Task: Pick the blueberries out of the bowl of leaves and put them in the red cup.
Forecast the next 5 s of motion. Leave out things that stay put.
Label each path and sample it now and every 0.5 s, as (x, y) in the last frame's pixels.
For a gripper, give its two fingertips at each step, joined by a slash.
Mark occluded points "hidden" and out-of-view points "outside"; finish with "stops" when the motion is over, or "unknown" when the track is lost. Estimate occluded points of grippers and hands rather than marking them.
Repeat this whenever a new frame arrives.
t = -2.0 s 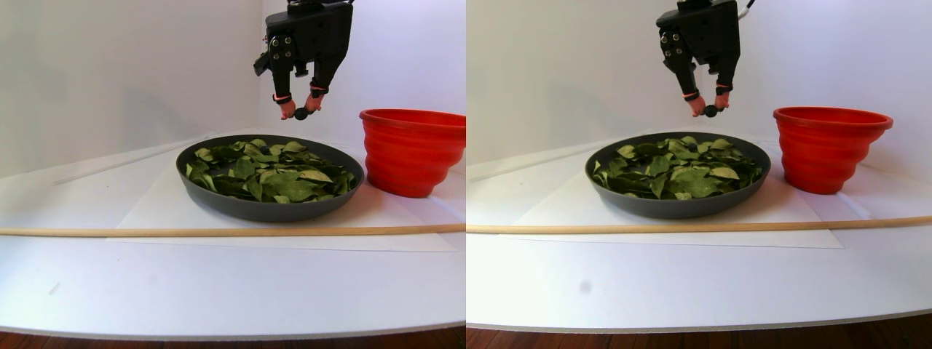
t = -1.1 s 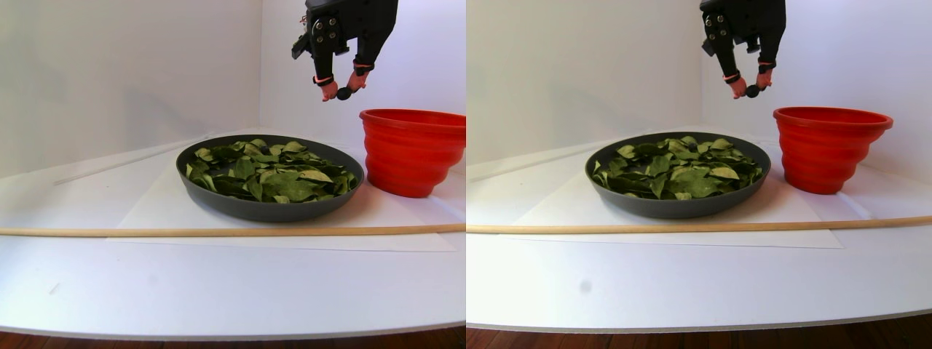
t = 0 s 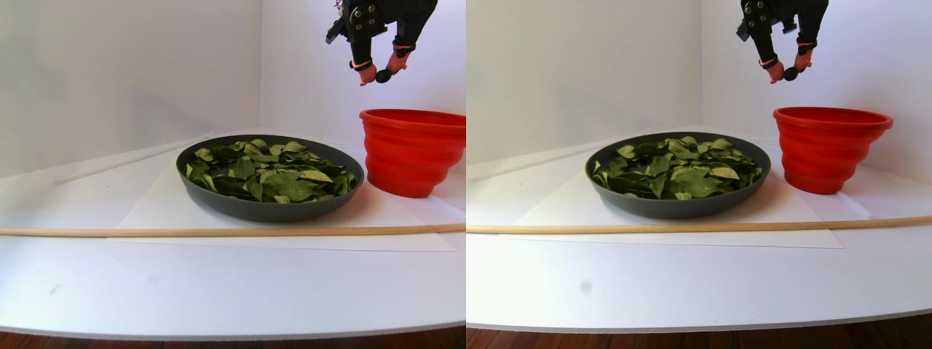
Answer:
black gripper with red fingertips: (373, 79)/(392, 71) (389, 77)/(407, 69) (389, 87)/(417, 75) (375, 94)/(407, 82) (353, 97)/(384, 87) (332, 100)/(360, 92) (311, 106)/(338, 100) (292, 112)/(318, 107) (281, 117)/(305, 114) (272, 128)/(297, 125) (268, 131)/(291, 129)

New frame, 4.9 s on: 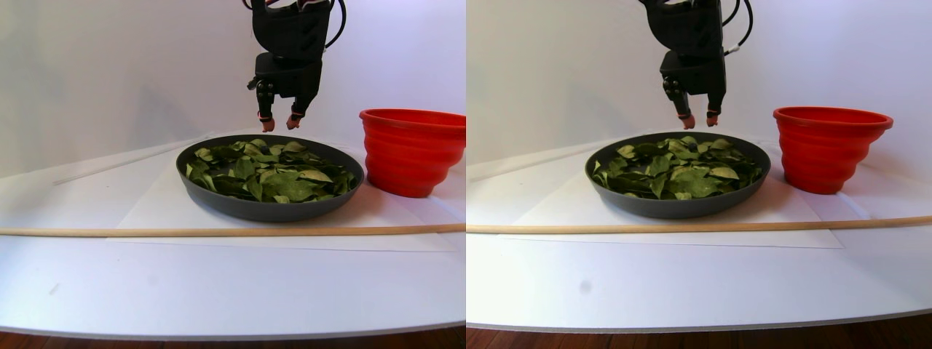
black gripper with red fingertips: (268, 129)/(291, 128) (266, 137)/(288, 135) (262, 140)/(284, 139) (259, 143)/(282, 141) (257, 145)/(280, 143) (255, 146)/(280, 145) (255, 148)/(279, 146) (256, 149)/(278, 147) stops

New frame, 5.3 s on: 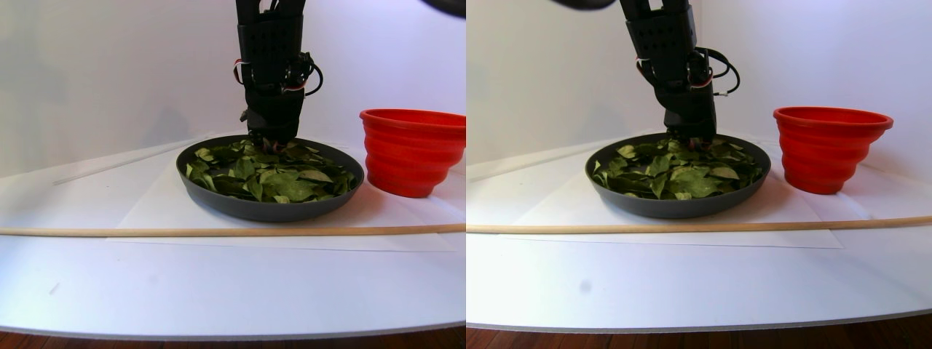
dark blueberry: hidden hidden (271, 145) (272, 141) (275, 139) (279, 137) (283, 135) (288, 132) (296, 128) (305, 122) (316, 115)
black gripper with red fingertips: (264, 148)/(278, 147) (264, 148)/(278, 147) (264, 147)/(278, 145) (265, 142)/(280, 141) (268, 139)/(284, 137) (272, 138)/(287, 135) (276, 136)/(291, 133) (281, 133)/(296, 131) (288, 129)/(303, 126) (296, 124)/(312, 121) (307, 116)/(325, 113)

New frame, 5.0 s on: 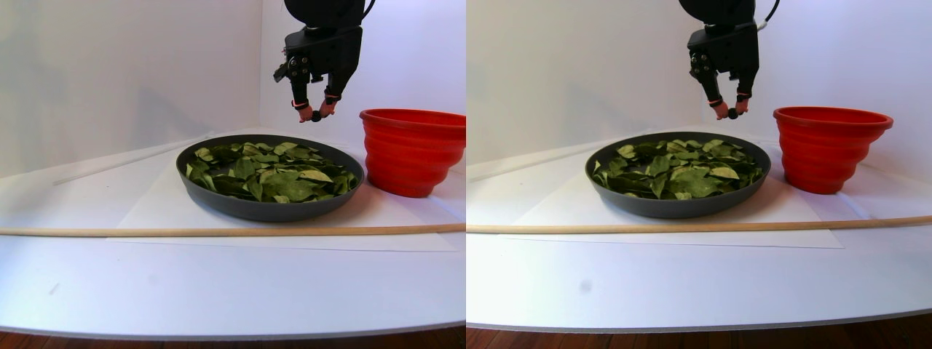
dark blueberry: (316, 115) (332, 105) (352, 93) (380, 93) (406, 87) (413, 81) (418, 87) (417, 90) hidden hidden hidden
black gripper with red fingertips: (307, 116)/(325, 113) (323, 106)/(341, 102) (344, 95)/(361, 89) (370, 95)/(389, 89) (396, 89)/(415, 81) (403, 84)/(423, 77) (407, 89)/(429, 82) (402, 93)/(430, 83) (398, 95)/(430, 85) (397, 91)/(427, 80) (387, 83)/(417, 72)

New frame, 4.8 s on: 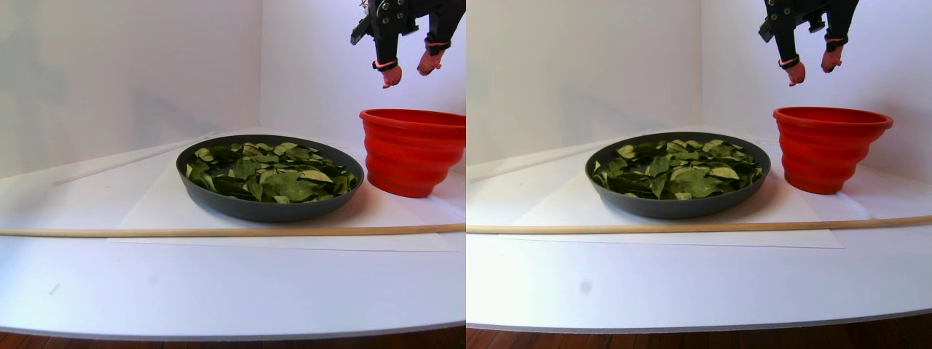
black gripper with red fingertips: (393, 83)/(424, 71) (379, 83)/(408, 72) (366, 87)/(395, 77) (353, 92)/(383, 82) (342, 102)/(371, 92) (331, 120)/(361, 110) (326, 136)/(355, 127) (326, 151)/(354, 142) (325, 162)/(352, 153) (322, 170)/(350, 161) (320, 177)/(348, 168)

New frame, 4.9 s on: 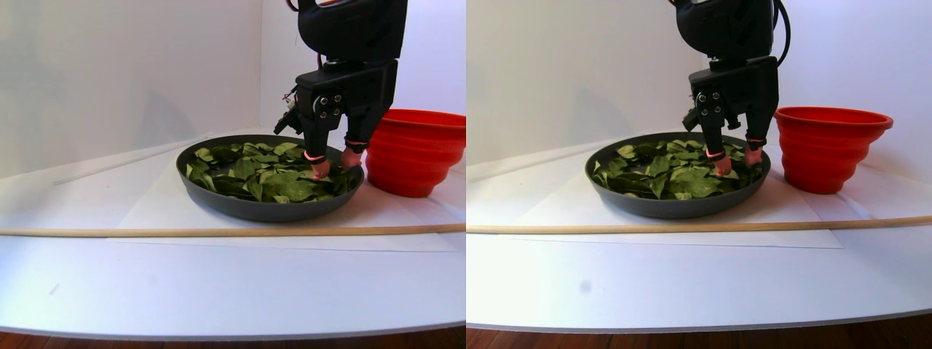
black gripper with red fingertips: (320, 176)/(348, 167) (320, 182)/(347, 172) (322, 184)/(348, 175) (321, 186)/(348, 177) (315, 185)/(342, 176) (313, 185)/(339, 176) (312, 185)/(335, 177) stops

